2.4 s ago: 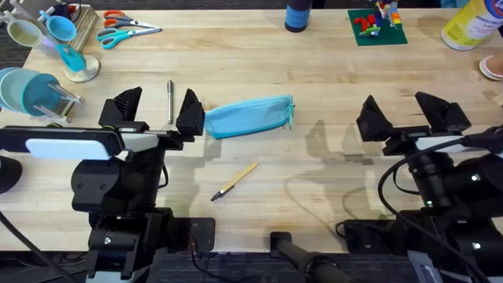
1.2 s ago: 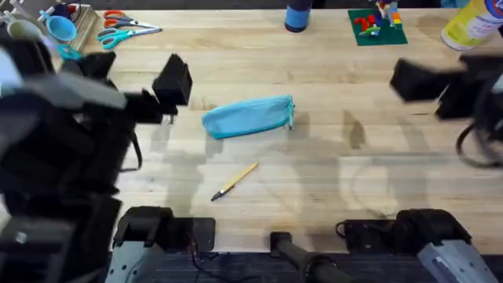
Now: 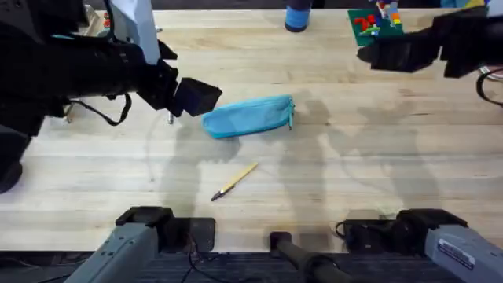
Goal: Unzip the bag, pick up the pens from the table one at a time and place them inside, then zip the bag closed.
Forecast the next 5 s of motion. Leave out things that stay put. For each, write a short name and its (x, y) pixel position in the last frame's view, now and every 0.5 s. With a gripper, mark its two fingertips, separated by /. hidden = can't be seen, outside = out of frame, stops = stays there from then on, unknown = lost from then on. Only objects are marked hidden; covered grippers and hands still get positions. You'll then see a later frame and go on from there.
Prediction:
robot's left gripper: (178, 57)/(214, 85) (184, 63)/(216, 96) (194, 79)/(212, 123) (192, 83)/(207, 125) (199, 93)/(209, 129) (209, 96)/(215, 126) (217, 95)/(222, 124) (224, 100)/(227, 126) (225, 113)/(225, 113) stops
robot's right gripper: (363, 49)/(401, 39) (362, 50)/(398, 37) (361, 52)/(398, 36) (361, 52)/(398, 36) (362, 52)/(398, 36) (362, 52)/(398, 36) (361, 53)/(398, 37) (361, 53)/(398, 37) (361, 52)/(397, 37) (343, 51)/(369, 56) (339, 61)/(376, 69)

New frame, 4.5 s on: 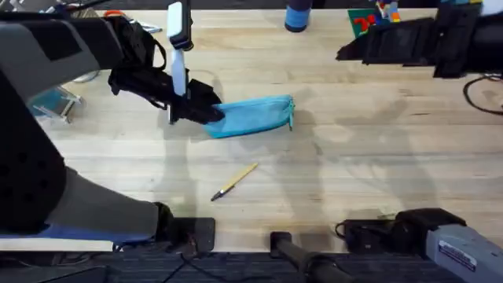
robot's right gripper: (343, 51)/(369, 56) (339, 61)/(376, 69) (338, 62)/(376, 70) (327, 71)/(364, 80) (300, 92)/(335, 95) (278, 106)/(311, 102) (275, 112)/(305, 106) (278, 110)/(297, 106) (284, 109)/(293, 107) (290, 109)/(290, 109) (290, 108)/(290, 108)

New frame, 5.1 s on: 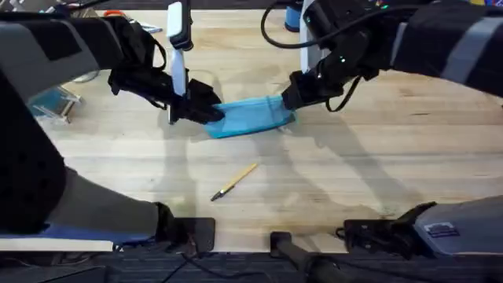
light blue zippered pencil bag: (249, 116) (248, 115) (248, 115) (247, 115) (246, 115) (246, 117) (245, 122) (245, 125) stops
robot's right gripper: (290, 106)/(290, 106) (291, 97)/(291, 97) (290, 93)/(290, 93) (280, 95)/(280, 95) (263, 98)/(263, 98) (244, 102)/(244, 102) (230, 106)/(230, 106) (228, 110)/(228, 110) (219, 114)/(219, 114) (211, 113)/(214, 103) (221, 122)/(232, 73)

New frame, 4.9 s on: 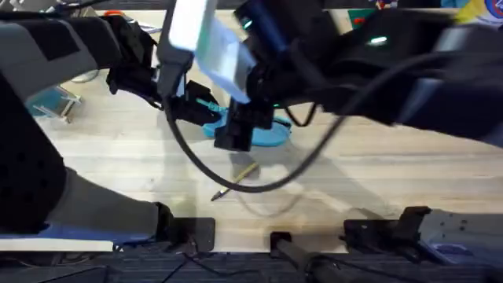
robot's left gripper: (222, 114)/(222, 115) (222, 114)/(222, 115) (221, 101)/(224, 129) (217, 94)/(224, 118) (192, 75)/(210, 92) (181, 70)/(202, 88) (167, 75)/(192, 105) (162, 109)/(192, 147) stops
robot's right gripper: (215, 128)/(225, 82) (233, 102)/(250, 48) (233, 102)/(250, 48) (233, 103)/(250, 50) (235, 100)/(253, 48) (240, 94)/(260, 43) (248, 87)/(270, 37) (249, 89)/(271, 40) (254, 94)/(273, 48) (273, 85)/(273, 85) (282, 88)/(282, 88)

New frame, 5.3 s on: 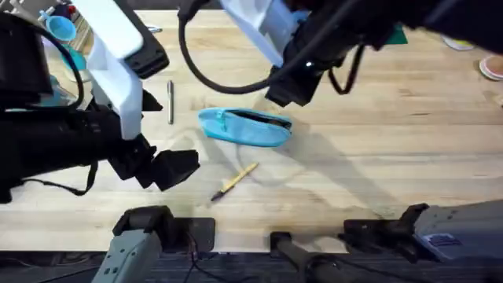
robot's right gripper: (277, 91)/(277, 91) (271, 96)/(271, 96) (266, 105)/(266, 105) (259, 110)/(259, 110) (258, 121)/(258, 121) (254, 123)/(254, 123) (247, 136)/(260, 110) (246, 138)/(261, 108) (245, 136)/(261, 105) (248, 94)/(270, 55) (287, 52)/(323, 12)

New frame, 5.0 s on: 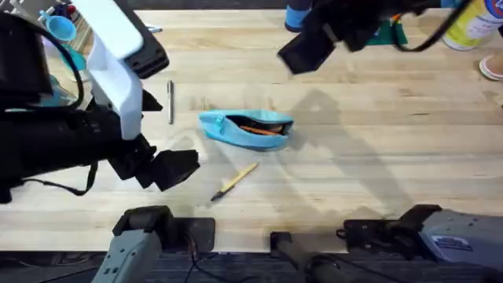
robot's left gripper: (163, 109)/(194, 148) (163, 109)/(194, 148) (163, 109)/(194, 148) (163, 109)/(194, 148) (144, 79)/(184, 111) (123, 80)/(165, 86) (134, 78)/(171, 78) (139, 74)/(174, 74) (150, 99)/(182, 99) (160, 98)/(182, 99) (166, 98)/(174, 98)
robot's right gripper: (287, 52)/(323, 12) (312, 80)/(348, 47) (297, 91)/(331, 67) (286, 122)/(309, 93) stops

